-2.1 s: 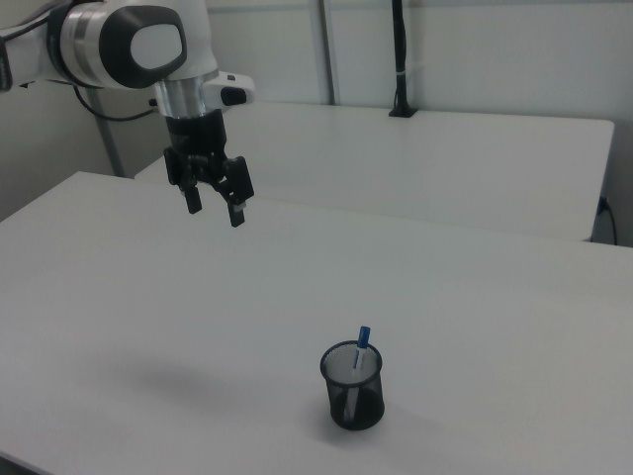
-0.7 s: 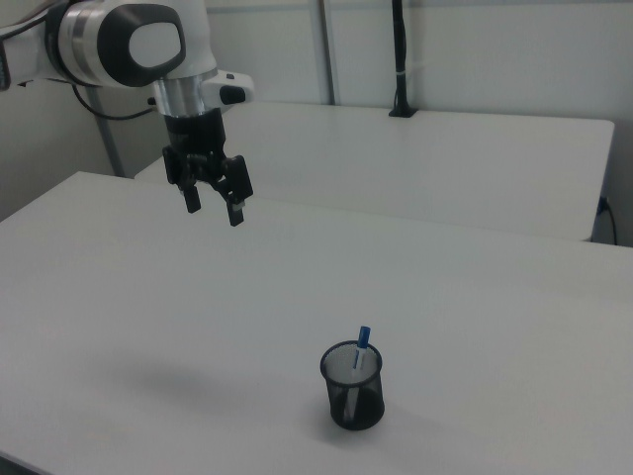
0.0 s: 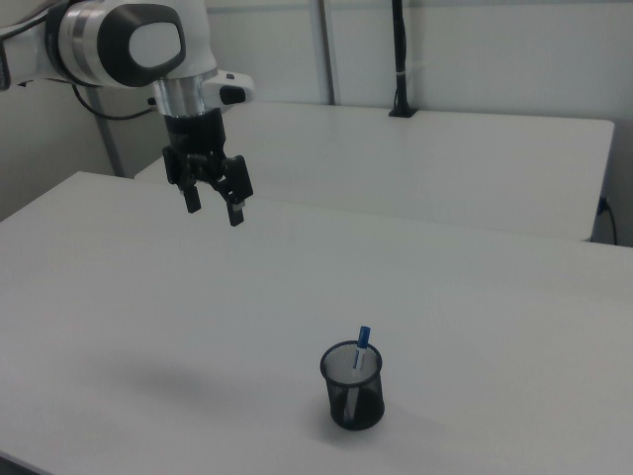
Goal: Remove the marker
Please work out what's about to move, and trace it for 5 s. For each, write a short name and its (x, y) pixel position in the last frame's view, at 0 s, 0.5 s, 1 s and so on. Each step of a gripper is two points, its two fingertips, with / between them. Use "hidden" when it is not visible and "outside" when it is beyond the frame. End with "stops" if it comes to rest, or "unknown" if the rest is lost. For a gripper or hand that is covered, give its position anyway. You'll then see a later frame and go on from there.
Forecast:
gripper: (237, 223)/(198, 211) (238, 223)/(199, 212) (238, 223)/(199, 212) (238, 223)/(199, 212) (237, 224)/(199, 213) (237, 225)/(198, 213) (237, 225)/(198, 213) (237, 225)/(198, 213) (233, 229)/(193, 217) (230, 229)/(190, 218) (231, 246)/(188, 237)

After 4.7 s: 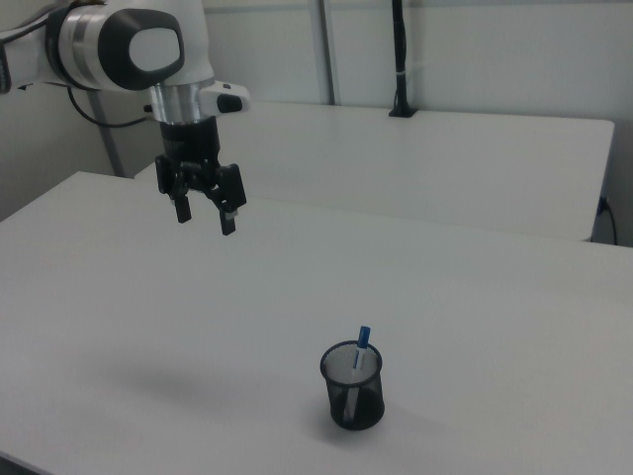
blue and white marker: (356, 375) (356, 375) (356, 375) (356, 375) (356, 375) (355, 375) (354, 375) (357, 374) (335, 350) (294, 310) (252, 274)
gripper: (229, 232)/(189, 222) (232, 251)/(189, 243) (238, 259)/(196, 251) (300, 265)/(250, 257) (368, 302)/(319, 293) (382, 329)/(346, 323) (372, 334)/(356, 332) (369, 335)/(359, 334) (374, 311)/(364, 310) (341, 243)/(331, 242) (266, 236)/(257, 234)

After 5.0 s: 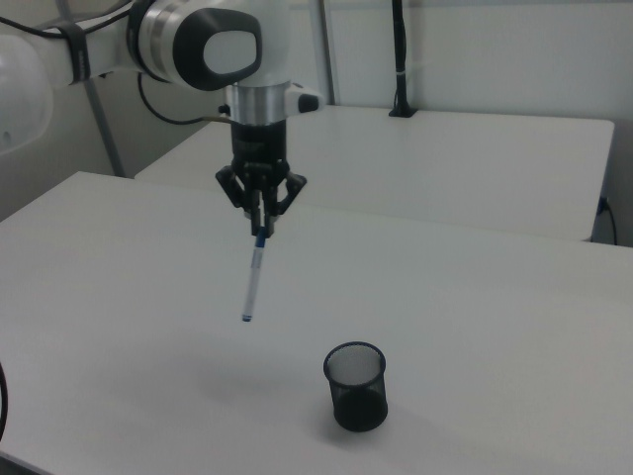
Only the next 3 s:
blue and white marker: (254, 272) (201, 309) (195, 328) (197, 343) (206, 350) stops
gripper: (269, 236)/(260, 234) (214, 272)/(205, 271) (213, 305)/(205, 303) (220, 314)/(210, 312) (233, 303)/(197, 295) (231, 244)/(192, 233) (220, 205)/(179, 189)

